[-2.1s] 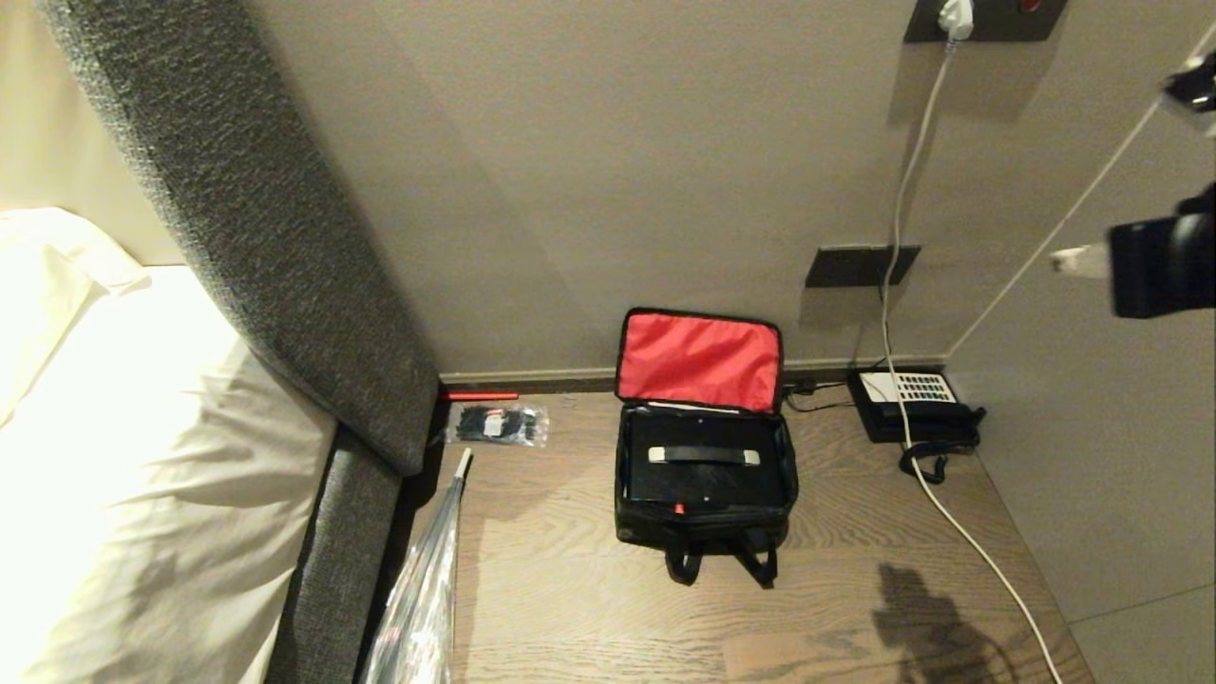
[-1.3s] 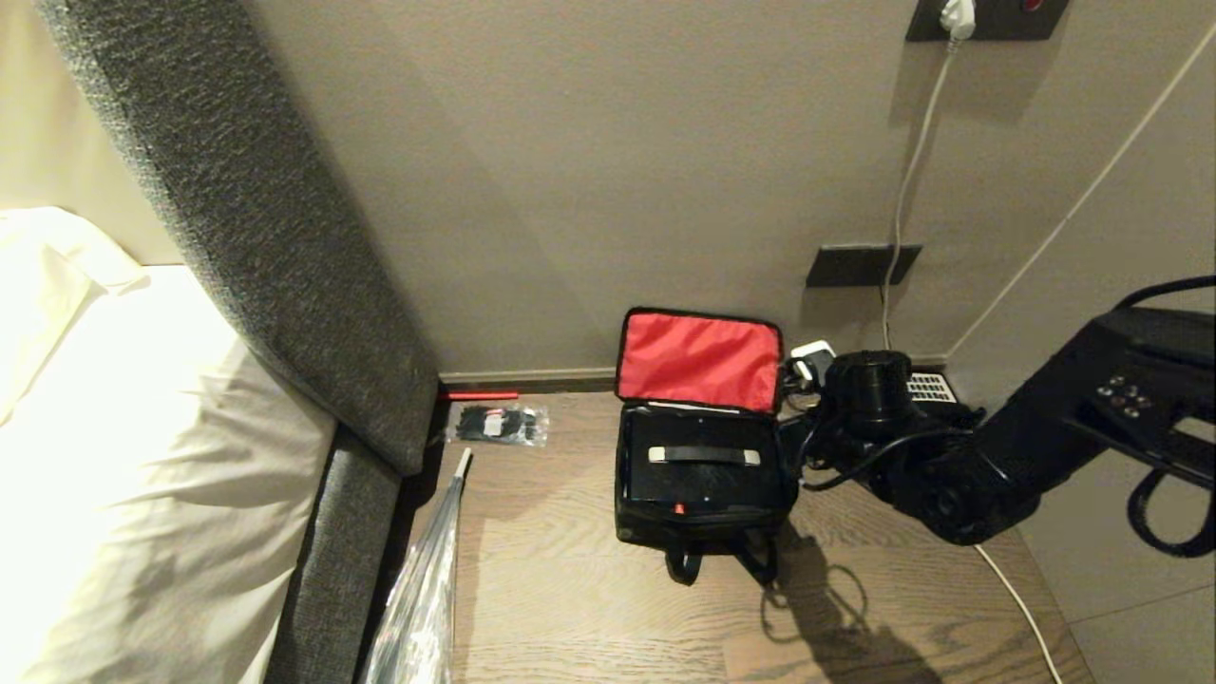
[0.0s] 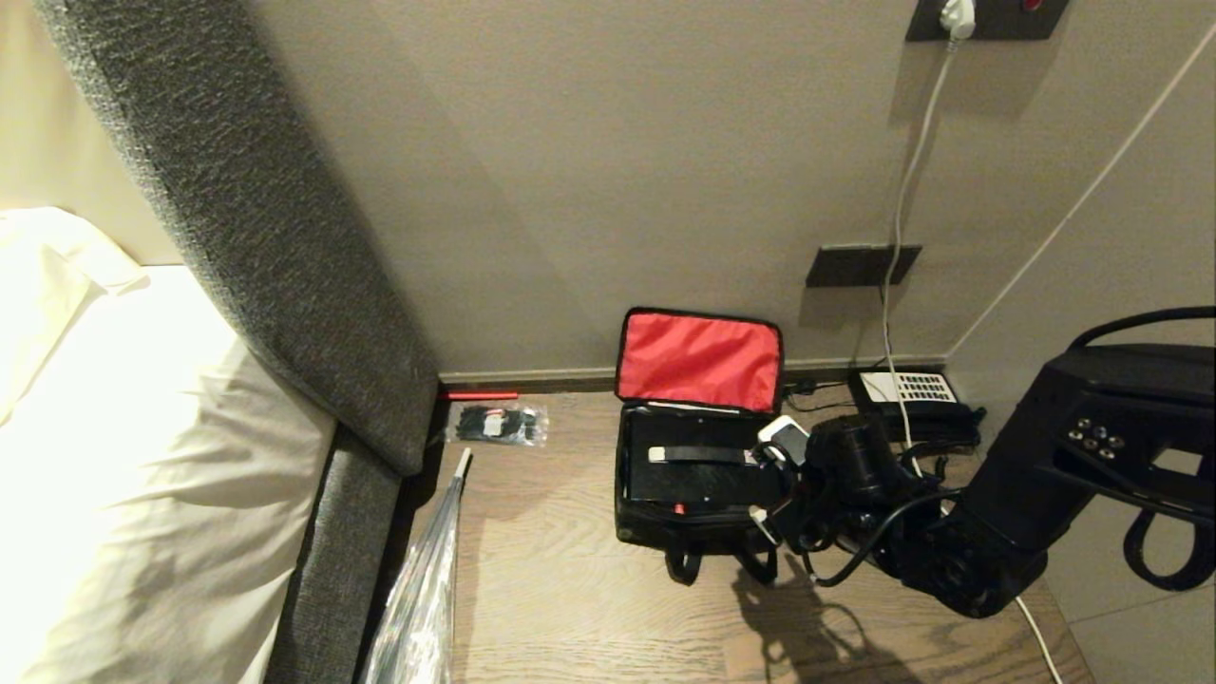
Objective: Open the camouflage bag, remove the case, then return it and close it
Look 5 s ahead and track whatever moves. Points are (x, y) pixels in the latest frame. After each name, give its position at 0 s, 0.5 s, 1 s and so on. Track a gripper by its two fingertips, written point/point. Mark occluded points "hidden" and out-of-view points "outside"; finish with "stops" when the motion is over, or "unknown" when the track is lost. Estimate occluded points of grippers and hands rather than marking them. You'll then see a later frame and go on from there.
camouflage bag with red lining: (705, 441) (705, 441) (706, 448) (707, 452) (707, 446) (709, 428) (713, 403) (717, 379) (722, 361) stops
black case with handle: (703, 467) (703, 467) (704, 475) (705, 479) (706, 474) (708, 460) (711, 439) (714, 419) (718, 407) stops
robot's right gripper: (750, 514)/(806, 469) (755, 505)/(815, 459) (755, 503)/(815, 458) (754, 502)/(815, 456) (753, 501)/(815, 455) (753, 500)/(814, 454) (749, 492)/(810, 447) (741, 479)/(799, 431) (741, 472)/(798, 425) (753, 448)/(806, 395) (759, 417)/(816, 370)

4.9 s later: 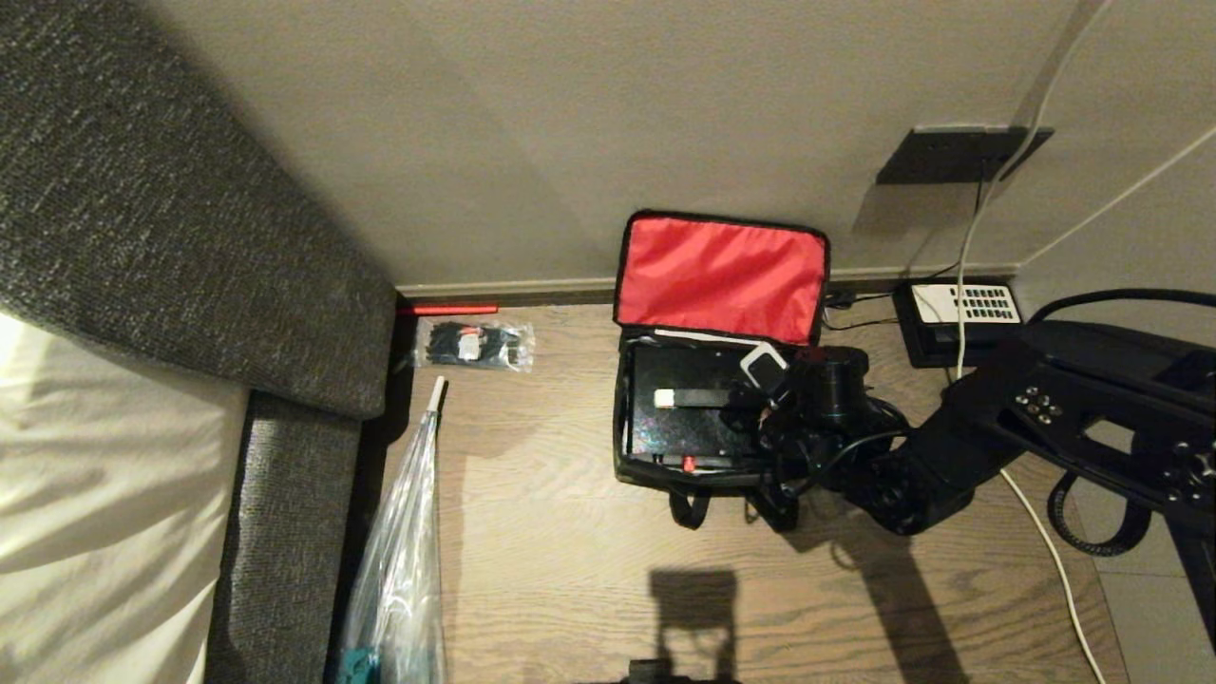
black case with handle: (718, 407) (718, 407) (718, 407) (718, 407) (718, 407) (718, 402) (718, 396) (718, 385) stops
robot's right gripper: (761, 419)/(819, 371) (728, 440)/(781, 387) (726, 433)/(774, 379) (723, 429)/(762, 377) (716, 437)/(749, 386) (725, 414)/(749, 362) (722, 403)/(748, 353) (719, 385)/(749, 338) (719, 393)/(750, 345) (714, 393)/(748, 347) (711, 382)/(746, 338)

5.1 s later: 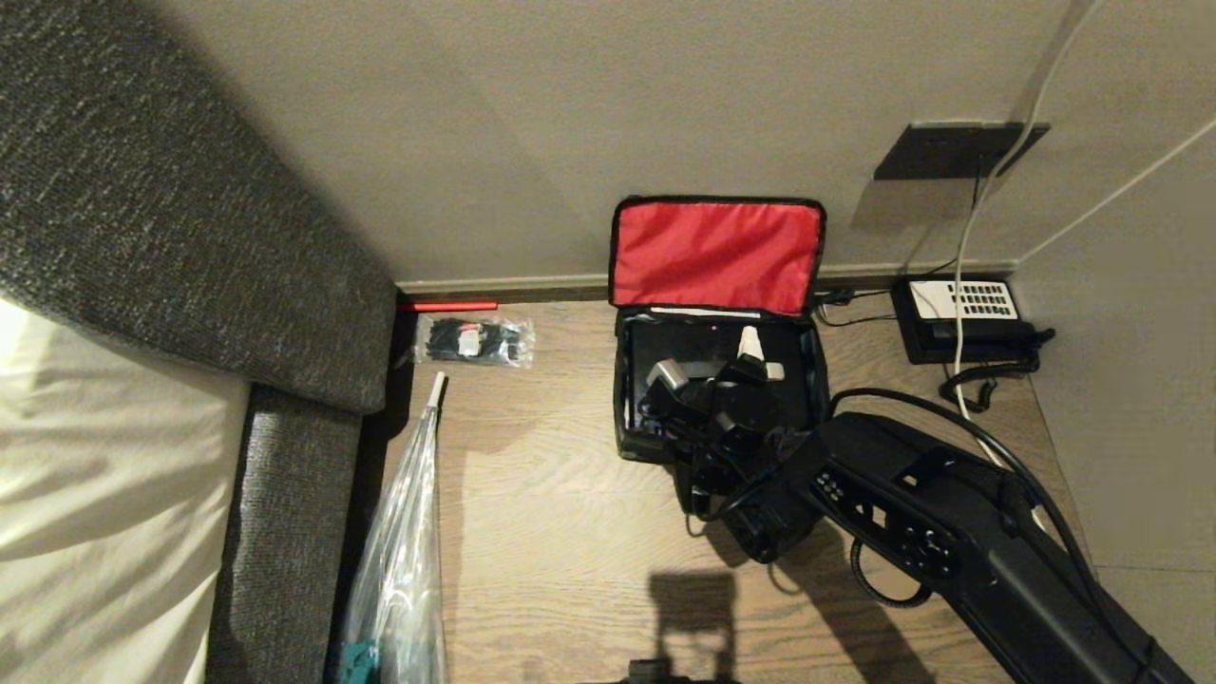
robot's right gripper: (711, 382)/(746, 338) (710, 390)/(743, 345) (716, 385)/(747, 338) (722, 375)/(752, 328) (725, 356)/(758, 312) (728, 355)/(762, 312) (733, 357)/(754, 330) (740, 348)/(742, 345) (741, 346)/(743, 344) (739, 352)/(741, 349) (729, 365)/(731, 362)

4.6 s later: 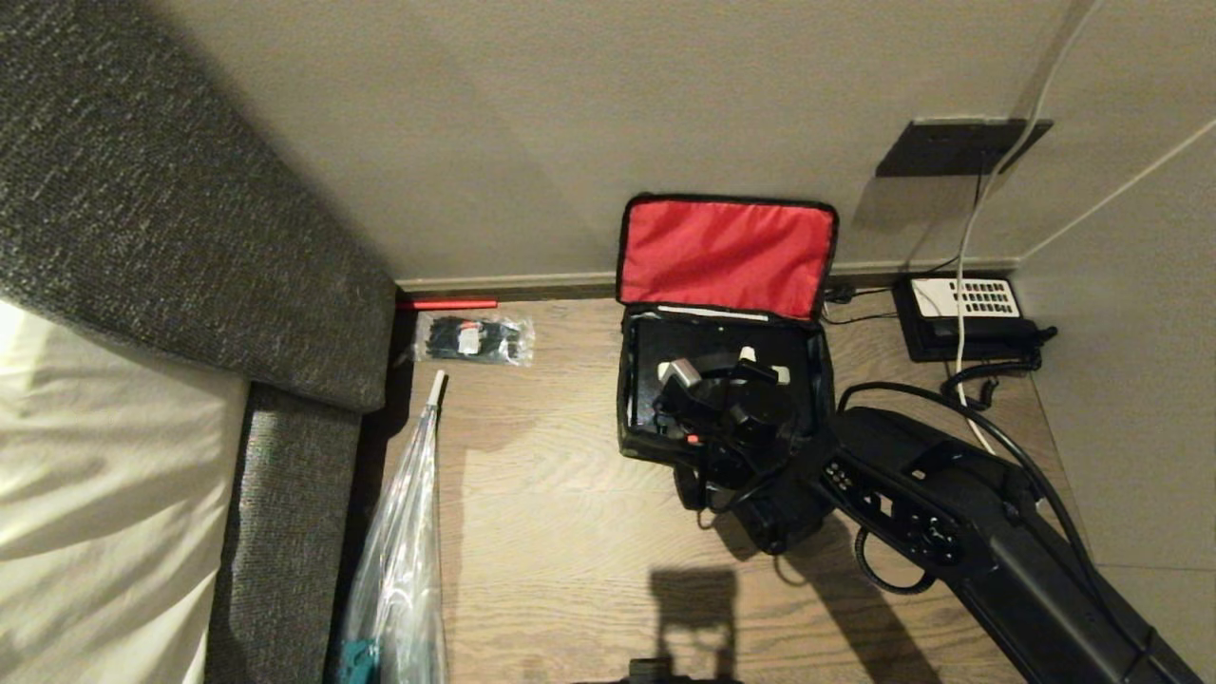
robot's right gripper: (737, 355)/(739, 352) (729, 365)/(731, 362) (726, 377)/(730, 371) (718, 396)/(738, 364) (716, 400)/(741, 360) (718, 384)/(746, 344) (721, 387)/(742, 356) (730, 377)/(733, 373) (731, 376)/(734, 372) (734, 369)/(737, 365) (740, 354)/(744, 349)

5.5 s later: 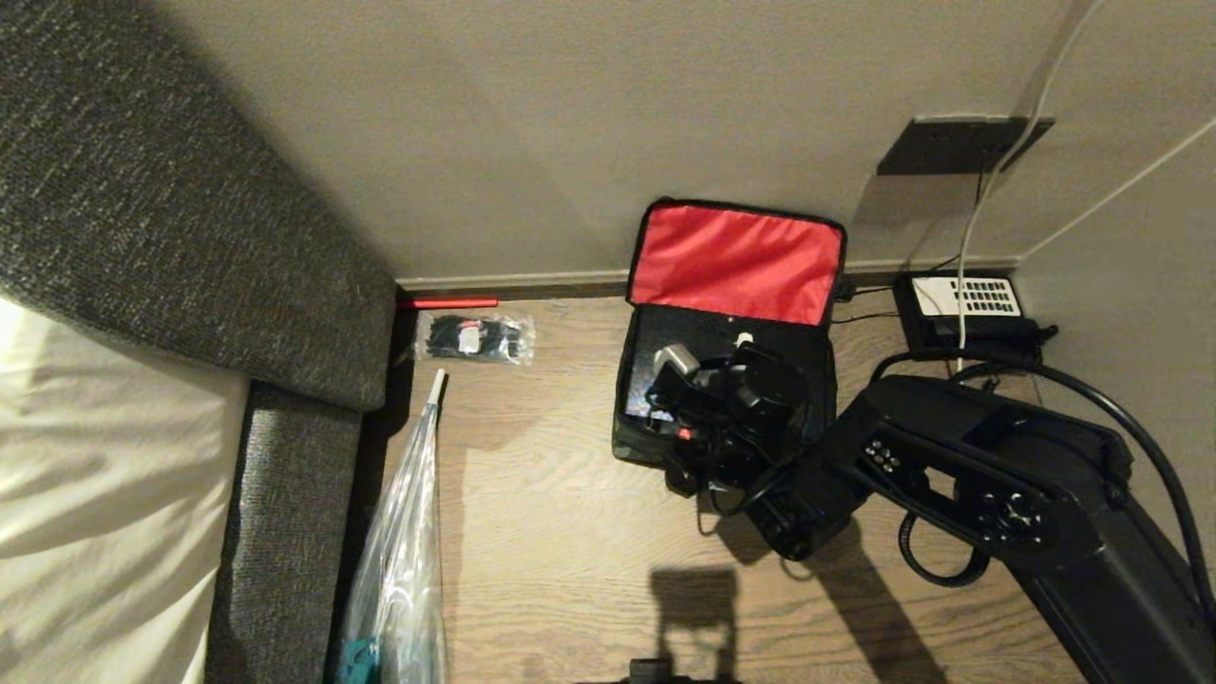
black case with handle: (724, 380) (720, 364) (717, 364) (717, 370) (721, 370) (725, 355) (724, 351) (716, 368) (710, 383) stops
robot's right gripper: (734, 335)/(737, 330) (731, 316)/(735, 311) (731, 320)/(736, 315) (730, 336)/(734, 331) (725, 346)/(729, 342) (733, 320)/(737, 315) (739, 303)/(743, 298) (720, 338)/(725, 334) (709, 366)/(713, 362) (706, 367)/(710, 363) (716, 339)/(720, 334)

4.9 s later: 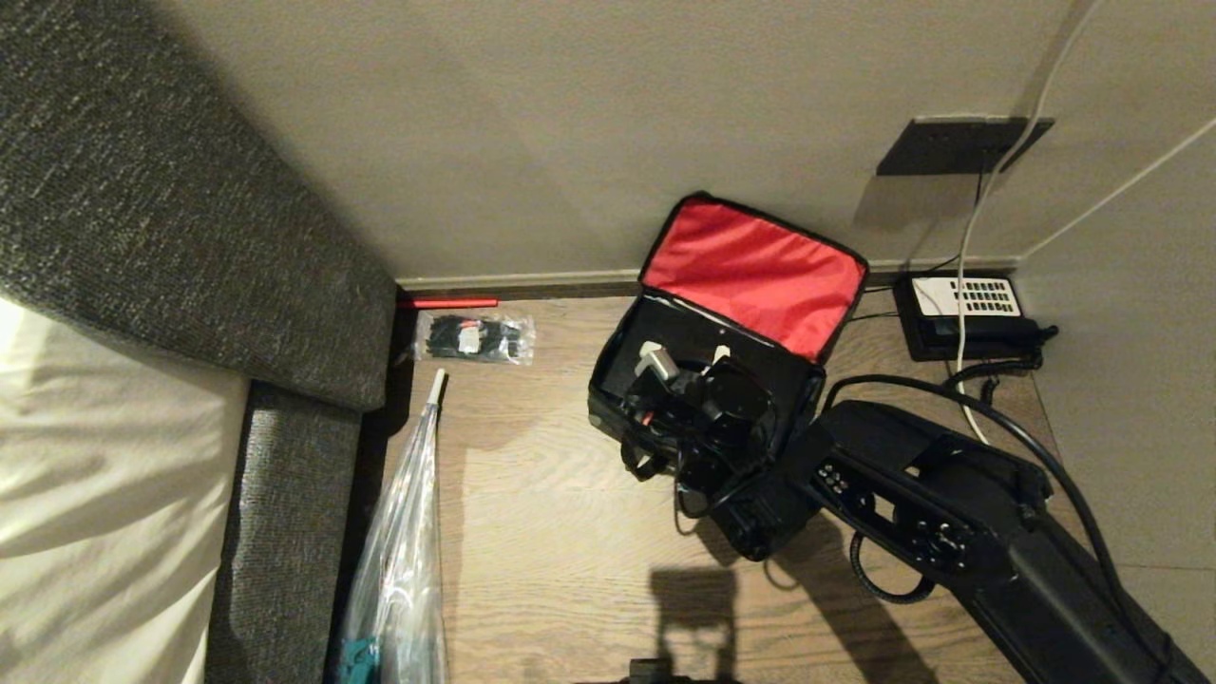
camouflage bag with red lining: (722, 348) (723, 342) (723, 337) (725, 331) (728, 326) (733, 324) (736, 324) (737, 322) stops
black case with handle: (709, 378) (711, 365) (713, 352) (715, 341) (717, 335) (719, 332) (721, 332) (722, 330) (722, 329) (724, 322) (728, 315)
robot's left gripper: outside outside outside outside outside outside outside outside (171, 420)/(175, 419) (405, 435)/(407, 434) (481, 441)/(482, 440)
robot's right gripper: (711, 348)/(716, 344) (721, 304)/(725, 299) (724, 286)/(730, 281) (731, 288)/(736, 283) (732, 285)/(738, 279) (732, 282)/(738, 277) (734, 282)/(740, 276) (735, 280)/(741, 275) (736, 277)/(742, 272) (738, 272)/(744, 266) (742, 263)/(748, 258)

